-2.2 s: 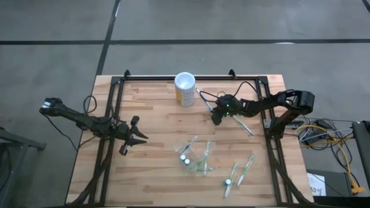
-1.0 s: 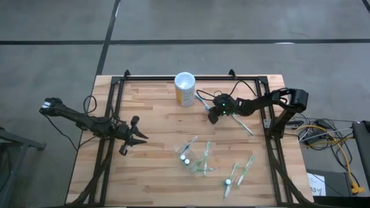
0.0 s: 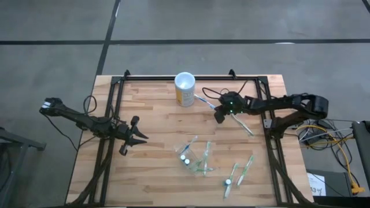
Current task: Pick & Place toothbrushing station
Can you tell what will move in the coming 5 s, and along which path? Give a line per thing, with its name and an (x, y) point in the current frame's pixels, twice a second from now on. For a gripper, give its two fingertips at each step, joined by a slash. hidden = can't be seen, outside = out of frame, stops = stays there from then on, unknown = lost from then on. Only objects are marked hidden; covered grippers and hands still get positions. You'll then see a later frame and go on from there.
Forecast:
blue wrapped toothbrush: (208, 103) (208, 107) (206, 109) (206, 109) (206, 109) (206, 110) (207, 110) (211, 110) (217, 113) (226, 119) (224, 123)
robot's right gripper: (214, 109)/(214, 109) (218, 116)/(218, 116) (219, 121)/(219, 121) (215, 118)/(216, 116) (214, 120)/(216, 118) (215, 120)/(216, 119) (215, 119)/(216, 119) (222, 118)/(222, 118) (228, 124)/(228, 123) (241, 126)/(241, 126) (245, 126)/(245, 126)

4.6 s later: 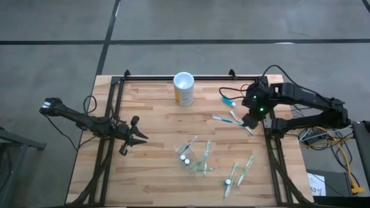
blue wrapped toothbrush: (228, 121) (223, 124) (218, 127) (211, 133) (203, 135) (200, 136) (200, 137) (202, 133) (205, 129) (208, 128) (214, 125)
robot's right gripper: (244, 127)/(244, 126) (244, 127)/(244, 127) (237, 127)/(237, 127) (228, 132)/(228, 132) (219, 134)/(219, 134) (213, 135)/(213, 135) (214, 137)/(214, 137) (217, 133)/(217, 132) (223, 127)/(223, 127) (227, 126)/(227, 125) (234, 124)/(234, 123)

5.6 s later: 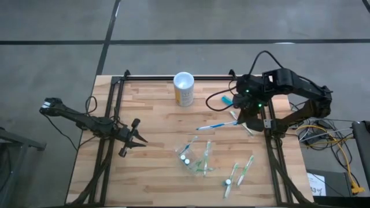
robot's left gripper: (148, 143)/(146, 146) (148, 143)/(146, 146) (146, 147)/(144, 150) (145, 148)/(143, 152) (146, 146)/(144, 149) (148, 120)/(148, 124) (142, 108)/(143, 110) (141, 107)/(142, 109) (143, 108)/(144, 111) (156, 106)/(158, 110) (181, 114)/(182, 118)

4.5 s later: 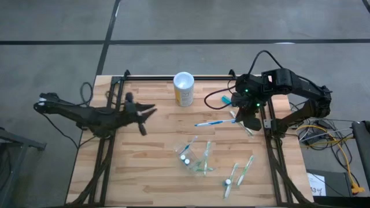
blue wrapped toothbrush: (216, 122) (214, 122) (213, 121) (208, 122) (199, 119) (186, 113) (182, 112) (182, 112) (183, 112) stops
robot's left gripper: (156, 106)/(158, 110) (181, 114)/(182, 118) (195, 119)/(196, 123) (200, 120)/(201, 124) (200, 117)/(201, 121) (197, 110)/(198, 114) (196, 107)/(197, 111) (198, 106)/(199, 109) (202, 110)/(203, 114) stops
robot's right gripper: (236, 122)/(236, 121) (235, 121)/(235, 120) (233, 121)/(233, 120) (226, 123)/(226, 122) (217, 121)/(217, 121) (203, 117)/(203, 117) stops

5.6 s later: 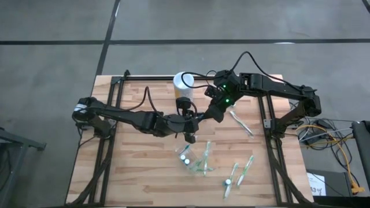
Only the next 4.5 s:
blue wrapped toothbrush: (186, 115) (186, 115) (186, 115) (187, 115) (189, 115) (181, 118) (171, 122) (165, 125) (173, 131) (178, 134)
robot's left gripper: (203, 112)/(203, 115) (202, 112)/(203, 115) (201, 110)/(202, 113) (202, 106)/(203, 109) (205, 110)/(206, 112) (201, 112)/(202, 114) (187, 120)/(187, 123) (180, 127)/(179, 129) (188, 135)/(187, 137) (192, 139)/(191, 141)
robot's right gripper: (203, 119)/(203, 118) (203, 119)/(204, 117) (204, 118)/(205, 115) (217, 102)/(219, 99) (222, 100)/(223, 98) (225, 100)/(226, 98) (225, 99)/(227, 97) (223, 99)/(224, 97) stops

